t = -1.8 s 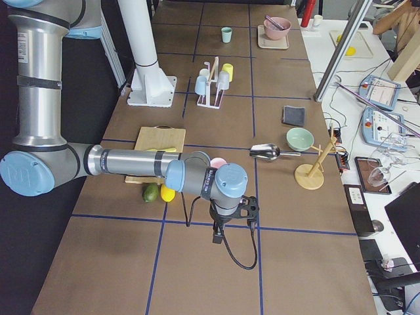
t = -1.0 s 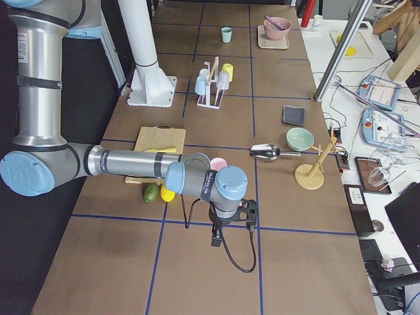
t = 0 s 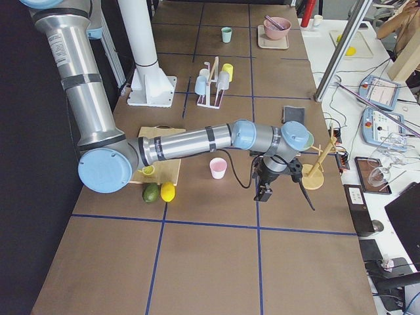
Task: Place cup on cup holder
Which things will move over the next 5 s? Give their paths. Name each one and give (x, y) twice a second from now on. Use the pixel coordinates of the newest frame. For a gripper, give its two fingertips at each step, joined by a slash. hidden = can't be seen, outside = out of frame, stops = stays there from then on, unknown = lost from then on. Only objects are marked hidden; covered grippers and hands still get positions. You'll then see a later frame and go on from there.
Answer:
pink cup: (218, 168) (218, 168) (218, 168) (218, 168) (218, 168) (218, 168) (218, 168) (218, 168) (217, 169) (215, 169) (220, 159)
robot's left gripper: outside outside/(241, 5) (240, 14)/(238, 21) (236, 26)/(233, 33) (234, 28)/(232, 34) (234, 29)/(231, 35) (231, 32)/(229, 38) (228, 33)/(225, 39) (226, 33)/(223, 40) (224, 33)/(222, 40) (222, 32)/(220, 37)
robot's right gripper: (253, 180)/(255, 201) (259, 163)/(260, 182) (251, 158)/(251, 176) (240, 160)/(239, 177) (231, 161)/(230, 177) (226, 163)/(226, 179) (225, 163)/(225, 179) (221, 162)/(221, 178) (214, 164)/(215, 180) (212, 168)/(213, 180) (215, 164)/(215, 176)

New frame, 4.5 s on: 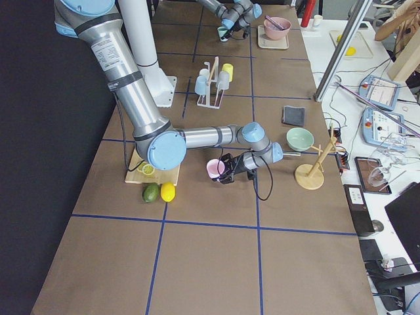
pink cup: (215, 169) (220, 158) (225, 147) (230, 136) (240, 130) (251, 125) (258, 118) (264, 109) (263, 86) (256, 68) (249, 64)
mint green cup: (223, 34) (228, 32) (234, 29) (239, 27) (245, 29) (251, 32) (249, 35) (240, 38) (214, 40) (206, 43) (206, 48)
robot's left gripper: (224, 33)/(221, 40) (222, 32)/(220, 37) (228, 27)/(226, 31) (241, 29)/(237, 32) (249, 30)/(243, 32) (257, 36)/(249, 38) (256, 40)/(246, 43) (240, 42)/(229, 44) (221, 41)/(210, 42) (213, 43)/(202, 44) (210, 48)/(199, 49)
robot's right gripper: (212, 168)/(212, 180) (215, 164)/(216, 175) (224, 151)/(226, 163) (229, 135)/(233, 146) (241, 125)/(247, 136) (248, 120)/(257, 129) (254, 111)/(266, 117) (260, 96)/(272, 99) (258, 76)/(271, 80) (254, 55)/(265, 61) (245, 45)/(255, 52)

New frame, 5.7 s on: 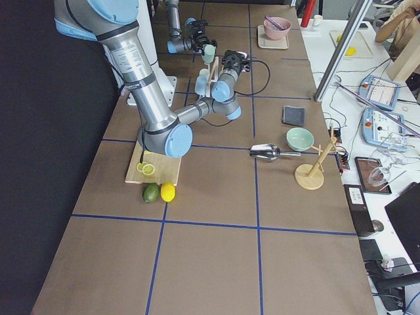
pink cup: (239, 60) (232, 67) (225, 75) (223, 81) (223, 82) (223, 83) (222, 85) stops
mint green cup: (208, 54) (209, 56) (209, 58) (209, 59) (208, 63) (206, 68) stops
robot's left gripper: (215, 53)/(205, 56) (216, 56)/(206, 59) (215, 58)/(205, 61) (215, 59)/(205, 61) (216, 58)/(204, 61) (217, 56)/(203, 59) (227, 42)/(213, 46) (247, 30)/(235, 38) (255, 31)/(244, 39) (251, 30)/(242, 36) (246, 20)/(240, 27)
robot's right gripper: (236, 53)/(248, 56) (225, 57)/(236, 60) (219, 61)/(230, 64) (218, 64)/(229, 67) (218, 66)/(229, 69) (218, 67)/(229, 70) (215, 67)/(230, 71) (219, 66)/(234, 71) (230, 68)/(245, 73) (242, 75)/(257, 80) (251, 83)/(265, 90)

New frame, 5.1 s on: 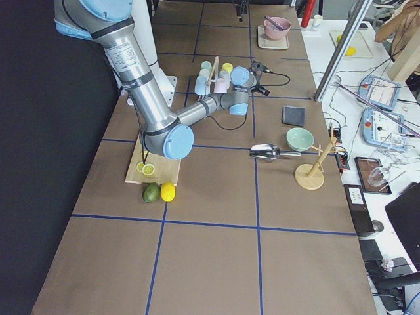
robot's left gripper: (245, 16)/(241, 23) outside/(237, 8) outside/(236, 1) outside outside outside outside outside outside outside outside
robot's right gripper: (252, 85)/(265, 92) (256, 96)/(268, 104) (262, 110)/(273, 119) (256, 122)/(264, 135) (252, 139)/(256, 155) (251, 155)/(253, 173) (240, 171)/(242, 191) (224, 197)/(224, 219) (215, 212)/(213, 235) stops

